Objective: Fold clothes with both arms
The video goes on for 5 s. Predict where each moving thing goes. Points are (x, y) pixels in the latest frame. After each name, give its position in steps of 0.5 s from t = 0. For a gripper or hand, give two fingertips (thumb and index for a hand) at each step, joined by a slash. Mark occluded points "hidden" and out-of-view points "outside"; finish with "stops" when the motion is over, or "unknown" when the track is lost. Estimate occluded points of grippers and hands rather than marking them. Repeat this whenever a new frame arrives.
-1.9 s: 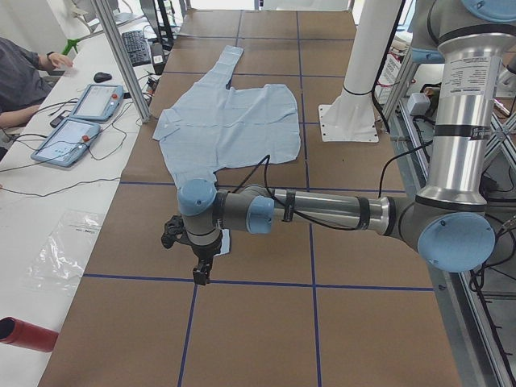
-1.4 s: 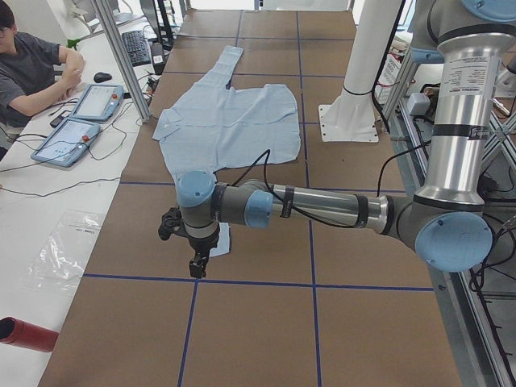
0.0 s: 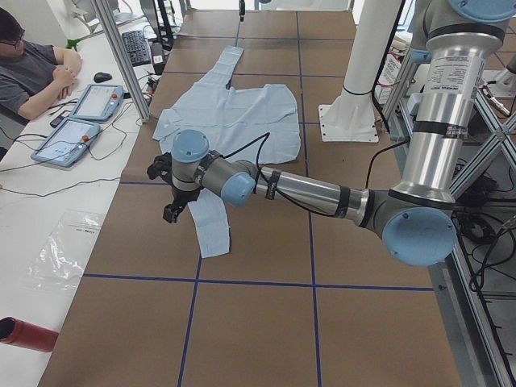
robot's left gripper: (175, 220)/(193, 201) (175, 220)/(194, 201) (175, 219)/(194, 200) (175, 220)/(194, 201) (175, 220)/(194, 201) (175, 220)/(194, 201) (175, 220)/(194, 201) (175, 221)/(194, 202) (176, 223)/(195, 203) (177, 229)/(196, 209) (178, 234)/(196, 213)
robot's right gripper: (243, 22)/(242, 17) (238, 37)/(237, 31) (240, 47)/(239, 40) (240, 51)/(239, 45) (240, 51)/(239, 46) (241, 52)/(240, 46) (240, 51)/(240, 49) (237, 50)/(237, 49) (232, 45)/(232, 45) (220, 52)/(220, 52) (213, 72)/(213, 72)

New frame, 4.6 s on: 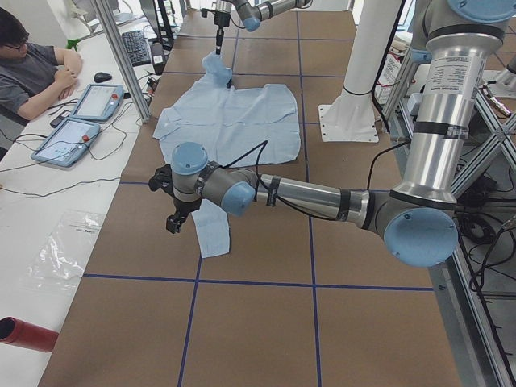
hand on the left: (69, 69)/(76, 77) (69, 69)/(76, 77) (69, 69)/(76, 77) (70, 69)/(78, 77) (41, 59)/(51, 66) outside outside outside outside outside (4, 55)/(0, 52)
robot's left gripper: (178, 230)/(196, 210) (179, 234)/(196, 214) (178, 238)/(195, 218) (176, 238)/(194, 218) (175, 240)/(192, 218) (182, 243)/(192, 219) (204, 252)/(206, 230) (216, 256)/(215, 236) (224, 255)/(223, 238) (228, 255)/(227, 239) (228, 254)/(228, 241)
robot's right gripper: (219, 55)/(219, 55) (212, 75)/(212, 75) (210, 101)/(210, 101) (215, 121)/(215, 120) (215, 128)/(215, 121) (214, 116)/(216, 106) (218, 96)/(220, 86) (227, 82)/(227, 72) stops

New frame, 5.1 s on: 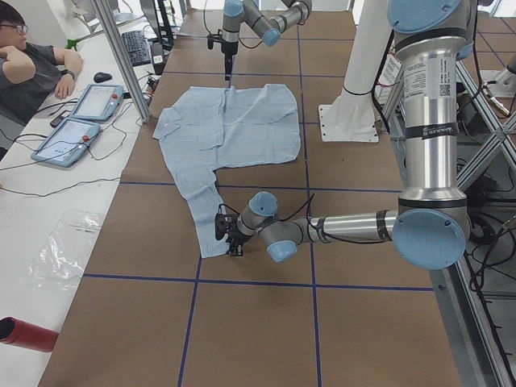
light blue shirt: (224, 139) (224, 138) (225, 137) (225, 136) (226, 134) (227, 131) stops
hand on the right: (58, 87)/(56, 98) (58, 87)/(56, 98) (58, 87)/(56, 98) (58, 87)/(56, 98) (58, 87)/(56, 98) (58, 87)/(56, 98) (58, 87)/(56, 98) (58, 87)/(56, 98) (58, 87)/(56, 98) (52, 90)/(47, 99) (43, 94)/(33, 100)
robot's left gripper: (228, 253)/(228, 242) (228, 249)/(228, 245) (227, 239)/(227, 239) (222, 199)/(222, 199) (205, 143)/(205, 143) (197, 108)/(197, 108) (201, 92)/(201, 92) (210, 96)/(210, 96) (215, 97)/(214, 97) (223, 96)/(217, 88) (229, 103)/(219, 88)
robot's right gripper: (228, 80)/(228, 71) (228, 80)/(228, 71) (230, 78)/(230, 69) (234, 73)/(233, 64) (237, 68)/(234, 58) (239, 62)/(236, 52) stops

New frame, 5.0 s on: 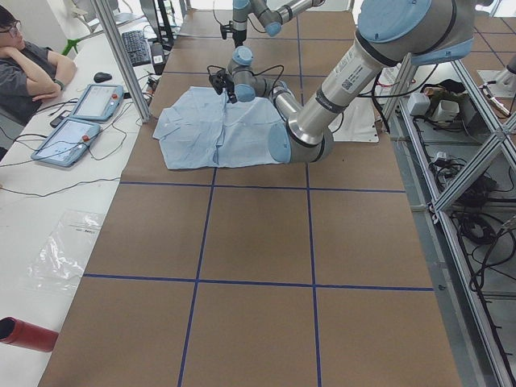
robot's left gripper: (228, 103)/(219, 87) (241, 119)/(235, 102) (248, 124)/(243, 106) (249, 123)/(244, 106) (249, 123)/(244, 106) (250, 124)/(244, 106) (250, 126)/(245, 109) (267, 147)/(262, 131) (296, 159)/(290, 144) (300, 162)/(295, 148) (297, 164)/(292, 152)
robot's right gripper: (241, 63)/(238, 54) (250, 72)/(249, 64) (272, 80)/(271, 73) (280, 89)/(279, 81) (282, 89)/(281, 85) (282, 88)/(281, 86) (283, 84)/(283, 84) stops

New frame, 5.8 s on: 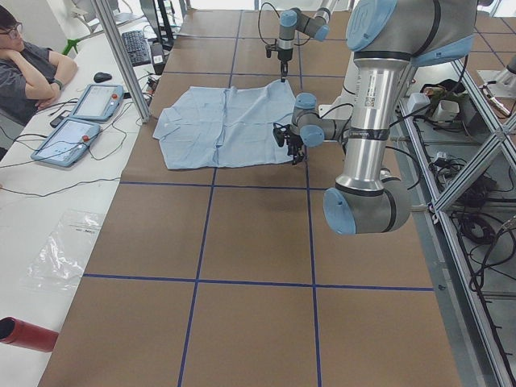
light blue shirt: (228, 127) (228, 127) (228, 127) (226, 127) (225, 127) (222, 127) (216, 127) (210, 126) (203, 126) stops
hand on the left: (2, 55)/(0, 48) (2, 55)/(0, 48) (2, 55)/(0, 48) (2, 55)/(0, 48) (2, 55)/(0, 48) (2, 55)/(0, 48) (2, 55)/(0, 48) (2, 50)/(0, 43) (2, 43)/(1, 35) (10, 49)/(10, 40) (18, 55)/(18, 45)
hand on the right: (44, 97)/(36, 105) (44, 97)/(36, 105) (44, 97)/(36, 105) (44, 97)/(36, 105) (44, 97)/(36, 105) (44, 97)/(36, 105) (44, 97)/(36, 105) (42, 94)/(35, 102) (39, 90)/(33, 97) (33, 67)/(26, 68) (27, 43)/(19, 39)
robot's left gripper: (293, 165)/(289, 156) (293, 163)/(290, 155) (293, 162)/(290, 156) (290, 158)/(290, 158) (282, 155)/(282, 155) (277, 151)/(277, 151) (268, 148)/(268, 147) (242, 144)/(242, 144) (217, 139)/(217, 139) (188, 143)/(188, 143) (176, 146)/(176, 146)
robot's right gripper: (283, 82)/(283, 82) (283, 82)/(283, 82) (283, 82)/(283, 82) (280, 80)/(280, 80) (275, 75)/(275, 75) (272, 71)/(272, 71) (264, 64)/(264, 64) (247, 63)/(247, 63) (225, 60)/(225, 60) (208, 64)/(208, 64) (200, 69)/(200, 69)

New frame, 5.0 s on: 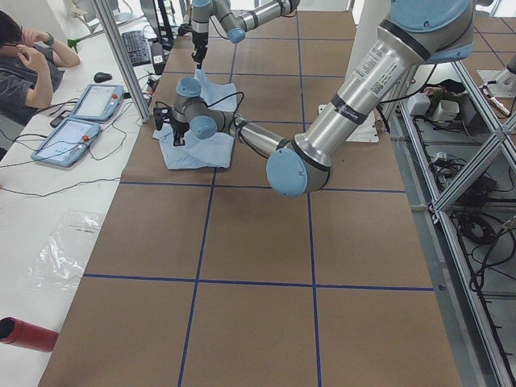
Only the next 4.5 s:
light blue shirt: (199, 127) (199, 127) (198, 128) (198, 128) (198, 128) (199, 128) (199, 127) (220, 116) (244, 104) (264, 94)
hand on the left: (19, 55)/(19, 45) (8, 49)/(9, 40) (2, 44)/(4, 35) (3, 37)/(8, 27) (7, 21)/(10, 12) outside outside outside outside (44, 102)/(51, 110)
hand on the right: (27, 43)/(19, 39) (25, 42)/(18, 37) (25, 41)/(18, 36) (26, 37)/(19, 32) (25, 25)/(17, 19) (25, 18)/(16, 11) (26, 16)/(15, 8) (27, 16)/(18, 9) (27, 17)/(20, 10) (28, 17)/(23, 10)
robot's left gripper: (176, 145)/(176, 145) (172, 153)/(172, 152) (173, 156)/(171, 147) (174, 156)/(171, 139) (176, 152)/(173, 134) (177, 151)/(174, 133) (177, 153)/(174, 135) (180, 153)/(177, 136) (189, 152)/(186, 134) (197, 151)/(195, 132)
robot's right gripper: (200, 69)/(200, 69) (199, 71)/(199, 71) (195, 72)/(199, 69) (204, 79)/(210, 72) (223, 87)/(228, 80) (230, 90)/(232, 85) (232, 84)/(232, 84) (248, 68)/(248, 68) (285, 62)/(285, 62) (326, 67)/(326, 67)

